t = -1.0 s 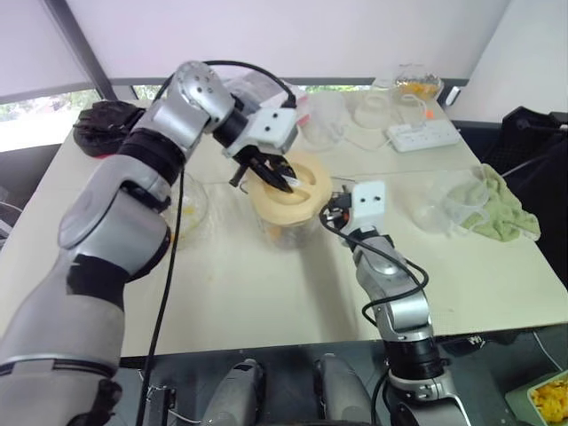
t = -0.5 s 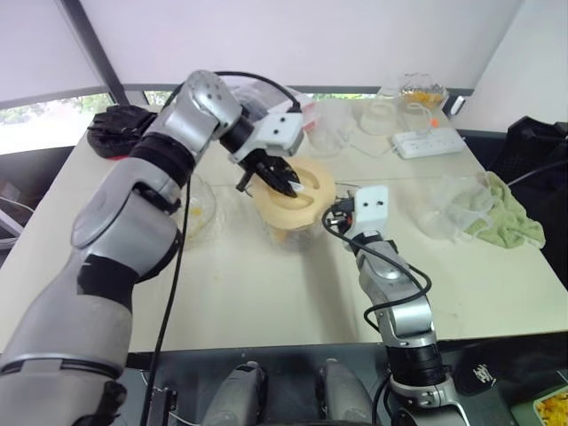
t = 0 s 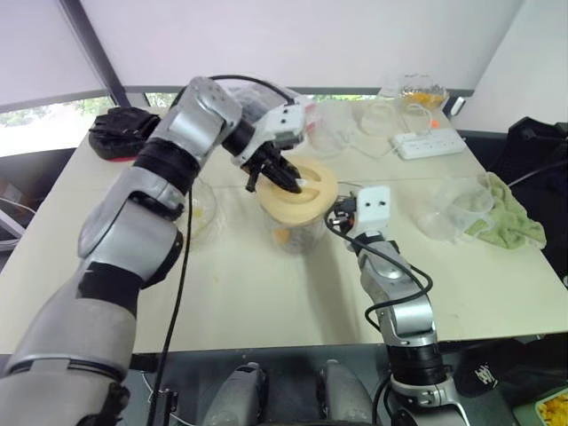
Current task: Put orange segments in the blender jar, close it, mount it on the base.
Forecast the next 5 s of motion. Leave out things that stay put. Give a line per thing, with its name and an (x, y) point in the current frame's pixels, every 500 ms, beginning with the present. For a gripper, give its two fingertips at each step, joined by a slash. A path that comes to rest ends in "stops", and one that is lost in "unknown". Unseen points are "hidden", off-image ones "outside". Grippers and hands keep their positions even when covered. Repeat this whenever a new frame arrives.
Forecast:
clear blender jar: (299, 214) (301, 215) (298, 216) (296, 216) (318, 191) (351, 67) (311, 66) (271, 81) (269, 86) (268, 93) (267, 96)
yellow blender lid: (296, 190) (299, 191) (295, 190) (291, 191) (316, 166) (357, 9) (310, 10) (265, 21) (263, 29) (260, 39) (259, 44)
orange segment: (281, 236) (283, 238) (282, 239) (279, 239) (297, 215) (319, 109) (284, 105) (253, 115) (252, 121) (251, 128) (251, 131)
left gripper: (300, 192)/(302, 180) (303, 193)/(302, 181) (306, 198)/(301, 170) (315, 133)/(296, 114) (261, 149)/(238, 133) (263, 209)/(236, 189) (259, 206)/(229, 186) (252, 206)/(220, 186) stops
right gripper: (343, 205)/(354, 201) (344, 204)/(356, 201) (341, 204)/(353, 201) (339, 203)/(351, 200) (362, 183)/(374, 180) (406, 43)/(420, 40) (361, 40)/(374, 37) (316, 57)/(328, 55) (313, 63)/(325, 61) (309, 70)/(322, 67) (307, 88)/(326, 85)

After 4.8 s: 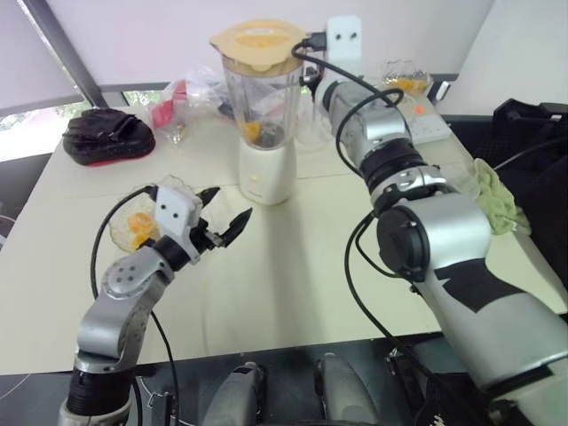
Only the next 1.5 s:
right gripper: (308, 74)/(322, 71) (306, 110)/(332, 105) (305, 147)/(342, 140) (308, 175)/(352, 166)

